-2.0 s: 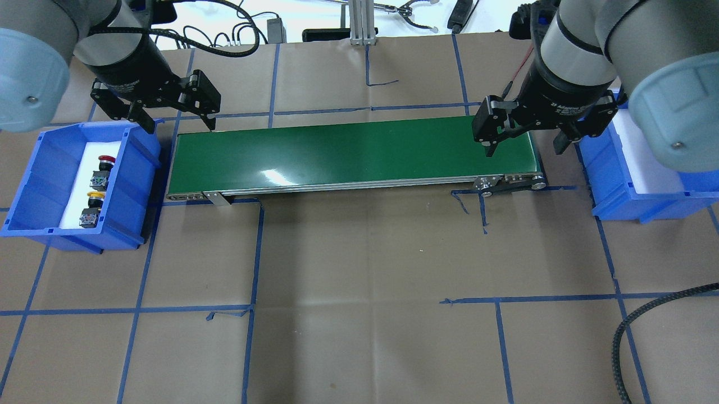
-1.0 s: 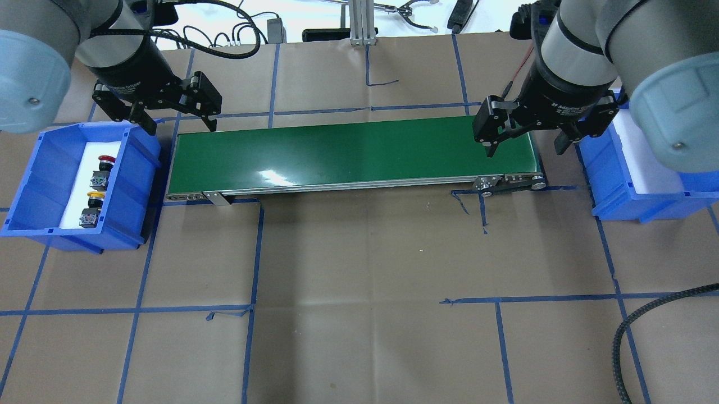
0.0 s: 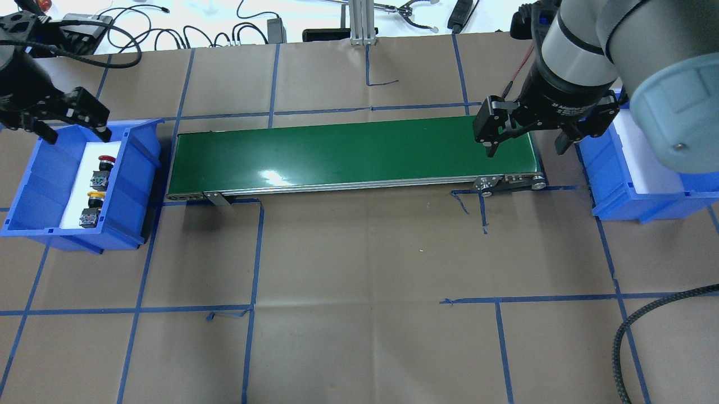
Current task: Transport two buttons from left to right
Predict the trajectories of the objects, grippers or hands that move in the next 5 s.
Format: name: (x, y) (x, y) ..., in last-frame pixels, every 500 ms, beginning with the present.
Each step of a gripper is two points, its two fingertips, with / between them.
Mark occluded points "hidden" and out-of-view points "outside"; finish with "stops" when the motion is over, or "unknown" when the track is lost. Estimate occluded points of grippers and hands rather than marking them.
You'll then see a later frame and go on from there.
yellow-capped push button: (92, 210) (92, 210) (92, 210) (92, 210) (92, 210) (92, 210) (89, 208) (56, 186) (65, 144) (110, 123) (173, 130)
robot's left gripper: (57, 141)/(107, 139) outside/(30, 166) (2, 182)/(47, 180) (49, 204)/(90, 203) (75, 210)/(112, 209) (83, 212)/(117, 211) (90, 212)/(107, 211) (58, 187)/(75, 186) (46, 145)/(65, 145) (112, 116)/(130, 116) (176, 134)/(194, 133)

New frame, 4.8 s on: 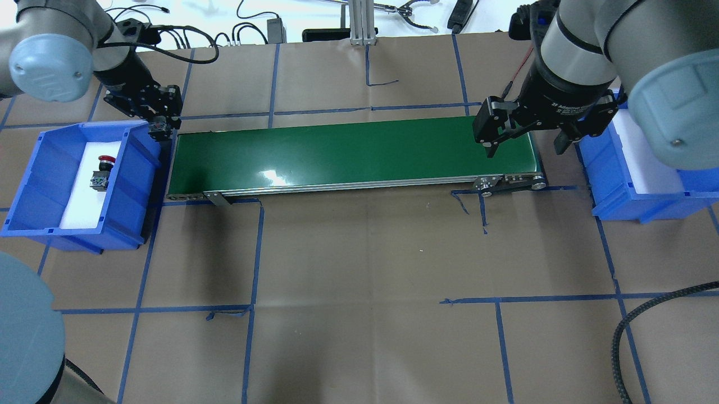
yellow-capped push button: (161, 122) (196, 144) (206, 151) (218, 154) (228, 153) (238, 153) (249, 151) (259, 151) (269, 151) (281, 149) (291, 148)
robot's left gripper: (158, 125)/(176, 125) (197, 149)/(214, 149) (205, 157)/(221, 157) (186, 141)/(222, 140) (155, 108)/(198, 107) (101, 99)/(144, 99) (38, 125)/(80, 125) (43, 147)/(83, 148) (71, 170)/(109, 171) (83, 178)/(119, 179) (92, 179)/(115, 180)

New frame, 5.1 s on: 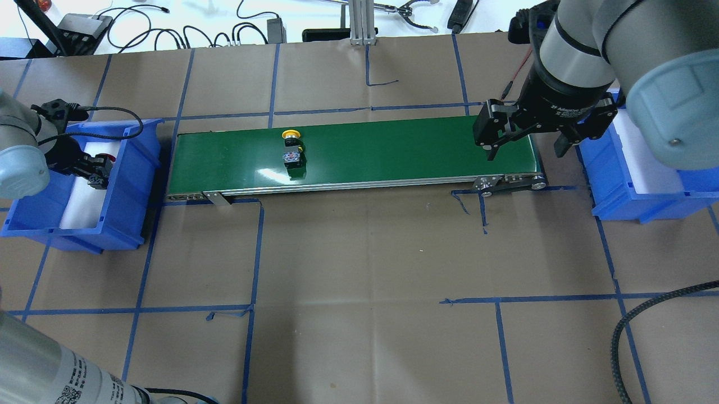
yellow-capped push button: (293, 148) (303, 148) (314, 147) (325, 146) (335, 146) (346, 146) (357, 145) (368, 144) (377, 144) (387, 143) (397, 142)
red-capped push button: (101, 172) (82, 156) (51, 143) (63, 142) (99, 137) (148, 134) (183, 140) (197, 150) (202, 150) (214, 151) (224, 150)
robot's left gripper: (94, 178)/(112, 178) (78, 165)/(95, 165) (43, 152)/(61, 152) (44, 153)/(63, 152) (93, 145)/(112, 143) (147, 140)/(166, 137) (180, 148)/(197, 146) (192, 161)/(209, 159) (182, 156)/(212, 153) (162, 141)/(204, 136) (150, 130)/(197, 126)

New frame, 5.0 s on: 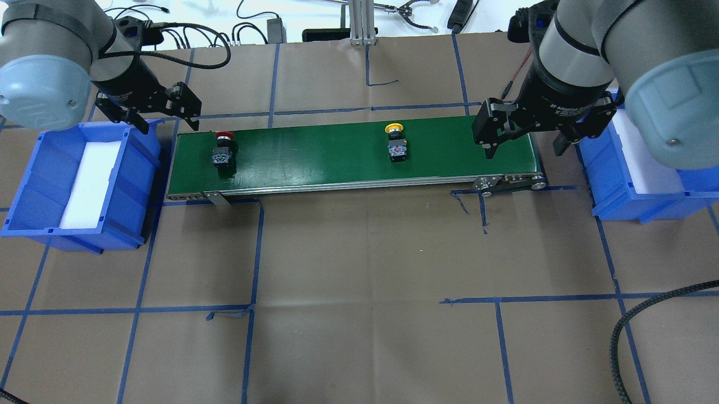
yellow-capped push button: (397, 143) (406, 141) (415, 140) (425, 140) (434, 139) (444, 139) (454, 138) (463, 138) (513, 121) (582, 97) (649, 91)
red-capped push button: (224, 150) (233, 150) (242, 150) (251, 149) (260, 149) (270, 148) (279, 147) (288, 147) (298, 146) (307, 145) (317, 145)
robot's left gripper: (150, 131)/(196, 127) (159, 128)/(209, 129) (162, 132)/(213, 133) stops
robot's right gripper: (490, 153)/(553, 150) (472, 132)/(526, 130) (458, 111)/(506, 110) (453, 117)/(498, 117) (451, 120)/(496, 120) (439, 127)/(481, 129) (437, 140)/(478, 141) (450, 141)/(477, 140) (477, 128)/(495, 127) (553, 87)/(573, 87) (639, 90)/(662, 90)

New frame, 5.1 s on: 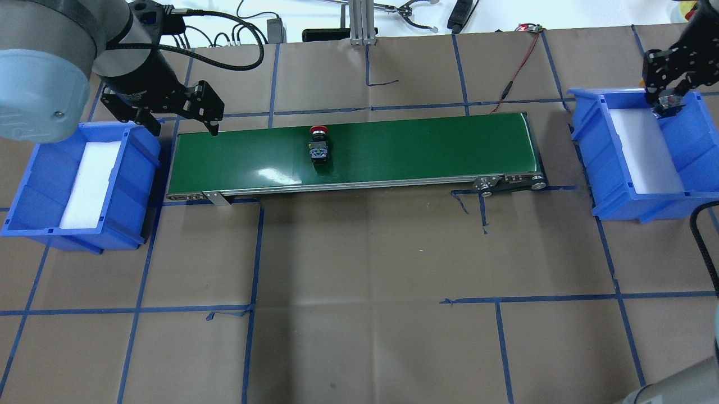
yellow-capped push button: (664, 99) (670, 141) (658, 166) (649, 174) (645, 176) stops
red-capped push button: (319, 145) (329, 144) (338, 144) (349, 142) (359, 142) (369, 141) (380, 140) (389, 140) (400, 139) (410, 138) (420, 138)
robot's right gripper: (653, 99)/(675, 99) (661, 142)/(682, 141) (647, 167)/(667, 167) (639, 178)/(657, 178) (634, 177)/(664, 178) (651, 147)/(700, 147) (649, 89)/(704, 84) (567, 66)/(620, 57) (485, 77)/(536, 73) (468, 90)/(516, 87) (460, 97)/(506, 94)

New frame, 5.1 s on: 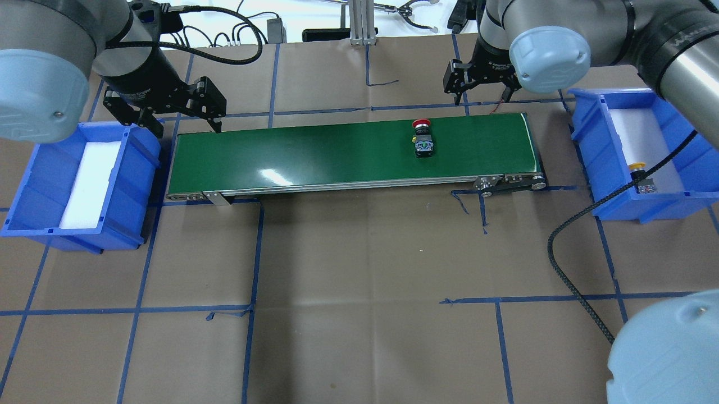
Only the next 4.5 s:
red-capped push button: (422, 138) (433, 137) (444, 136) (454, 136) (468, 133) (485, 129) (569, 91) (647, 75) (655, 103) (637, 121)
robot's right gripper: (460, 100)/(505, 98) (454, 116)/(499, 115) (447, 125)/(490, 125) (441, 130)/(481, 131) (445, 139)/(481, 139) (476, 138)/(495, 138) (555, 89)/(576, 88) (647, 81)/(669, 78) (648, 110)/(668, 107) (630, 128)/(648, 125)

